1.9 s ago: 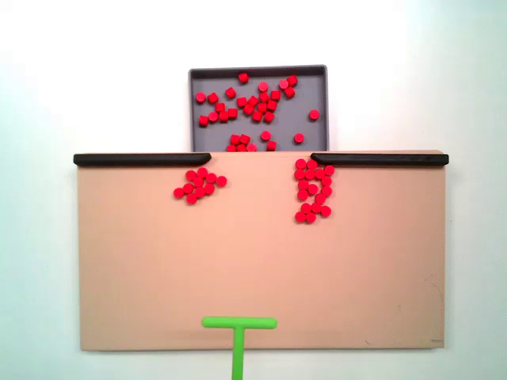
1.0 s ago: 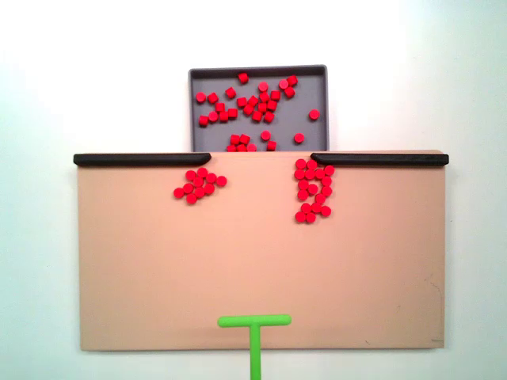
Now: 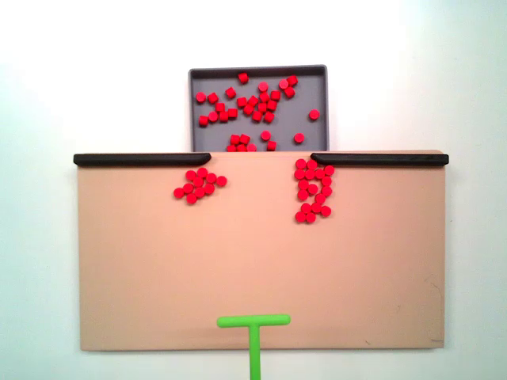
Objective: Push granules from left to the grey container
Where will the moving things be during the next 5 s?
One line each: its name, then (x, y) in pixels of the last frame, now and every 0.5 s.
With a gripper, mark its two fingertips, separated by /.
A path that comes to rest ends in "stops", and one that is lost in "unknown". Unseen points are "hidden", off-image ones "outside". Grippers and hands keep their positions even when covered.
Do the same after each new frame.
green T-shaped pusher: (254, 347) (253, 347) (253, 347) (257, 352) (220, 370) (171, 326) (123, 281) (103, 253) (102, 236) (101, 219) (117, 207)
black robot gripper: outside outside outside outside outside outside (62, 258)/(71, 296) (63, 247)/(72, 284) (66, 227)/(73, 263) (68, 208)/(74, 243) (86, 196)/(90, 228)

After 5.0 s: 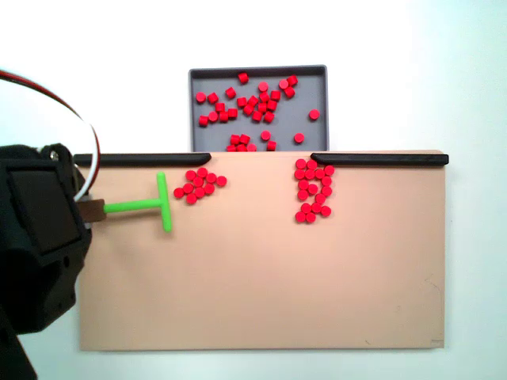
green T-shaped pusher: (117, 207) (114, 211) (109, 212) (113, 214) (113, 206) (115, 207) (117, 206) (125, 203) (135, 201) (145, 198) (150, 197)
red granule: (178, 193) (178, 193) (178, 193) (178, 193) (178, 193) (178, 193) (179, 193) (181, 194) (188, 195) (198, 196) (204, 196)
red granule: (188, 188) (188, 188) (188, 188) (188, 188) (188, 188) (188, 188) (188, 188) (190, 188) (193, 187) (197, 186) (203, 186)
red granule: (191, 199) (191, 199) (191, 199) (191, 199) (191, 199) (191, 199) (191, 199) (191, 199) (195, 202) (202, 205) (205, 206)
red granule: (190, 175) (190, 175) (190, 175) (190, 175) (190, 175) (190, 175) (190, 175) (190, 175) (192, 175) (196, 175) (202, 174)
red granule: (198, 182) (198, 182) (198, 182) (198, 182) (198, 182) (198, 182) (198, 182) (199, 182) (200, 181) (205, 180) (210, 180)
red granule: (200, 192) (200, 192) (200, 192) (200, 192) (200, 192) (200, 192) (200, 192) (200, 192) (202, 192) (208, 193) (213, 194)
black robot gripper: (86, 196)/(90, 228) (84, 198)/(88, 230) (78, 199)/(83, 232) (84, 201)/(88, 232) (85, 194)/(89, 224) (86, 195)/(90, 225) (88, 194)/(92, 224) (97, 191)/(101, 221) (108, 189)/(112, 218) (118, 186)/(122, 216) (123, 185)/(127, 215)

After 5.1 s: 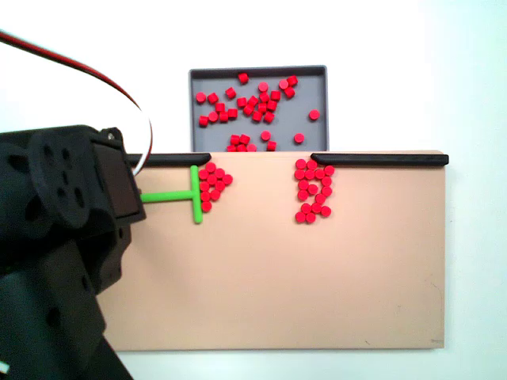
green T-shaped pusher: (151, 197) (159, 196) (172, 191) (176, 188) (178, 187) (181, 187) (189, 189) (195, 187) (203, 184) (210, 179) (212, 174)
red granule: (205, 196) (212, 196) (224, 194) (228, 193) (231, 192) (234, 192) (242, 192) (248, 189) (257, 186) (266, 183) (270, 181)
red granule: (204, 186) (211, 186) (223, 184) (227, 183) (229, 182) (232, 182) (239, 181) (245, 179) (254, 175) (262, 172) (266, 169)
red granule: (206, 207) (212, 207) (225, 205) (230, 204) (232, 203) (235, 204) (244, 204) (249, 204) stops
red granule: (203, 174) (209, 174) (222, 169) (225, 167) (226, 166) (228, 165) (234, 163) (239, 160) (246, 140) (248, 126) (246, 125)
red granule: (212, 180) (218, 180) (230, 176) (232, 174) (233, 173) (234, 173) (238, 172) (242, 170) (250, 165) (257, 162) (260, 153)
red granule: (215, 195) (222, 198) (234, 199) (237, 197) (239, 196) (242, 196) (250, 196) (255, 196) (260, 197) stops
red granule: (210, 167) (214, 165) (221, 160) (219, 144) (215, 124) (215, 124) (215, 124) (215, 124) (215, 124) (215, 124) hidden
red granule: (219, 186) (223, 188) (232, 188) (237, 187) (238, 186) (241, 186) (249, 185) (255, 183) (264, 178) (271, 174) (275, 172)
red granule: (219, 173) (223, 171) (231, 165) (234, 164) (235, 163) (238, 162) (244, 160) (249, 159) (258, 153) (264, 149) (264, 149)
red granule: (227, 180) (229, 180) (239, 178) (241, 177) (242, 177) (243, 176) (247, 175) (252, 172) (260, 168) (267, 164) (270, 160)
red granule: (265, 136) (265, 136) (265, 136) (265, 136) (265, 136) (265, 136) (265, 136) (265, 136) (270, 131) (273, 128) (273, 128)
red granule: (244, 139) (244, 139) (244, 139) (244, 139) (244, 139) (244, 139) (244, 139) (244, 139) (240, 134) (238, 130) (238, 130)
black robot gripper: (124, 185)/(128, 215) (132, 184)/(136, 214) (147, 180)/(151, 208) (150, 178)/(154, 206) (152, 176)/(157, 205) (155, 177)/(161, 205) (163, 180)/(170, 209) (168, 180)/(177, 208) (176, 178)/(187, 206) (183, 175)/(195, 202) (186, 172)/(199, 198)

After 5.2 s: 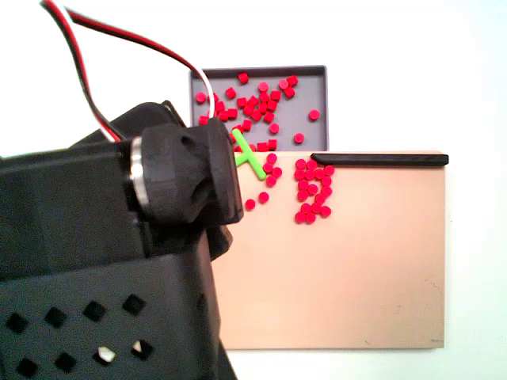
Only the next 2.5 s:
green T-shaped pusher: (213, 172) (211, 161) (188, 208) (206, 309) (224, 351) (236, 353)
red granule: (272, 158) (270, 120) stops
black robot gripper: (186, 170)/(200, 196) (184, 162)/(200, 188) (151, 217)/(175, 243) outside outside outside

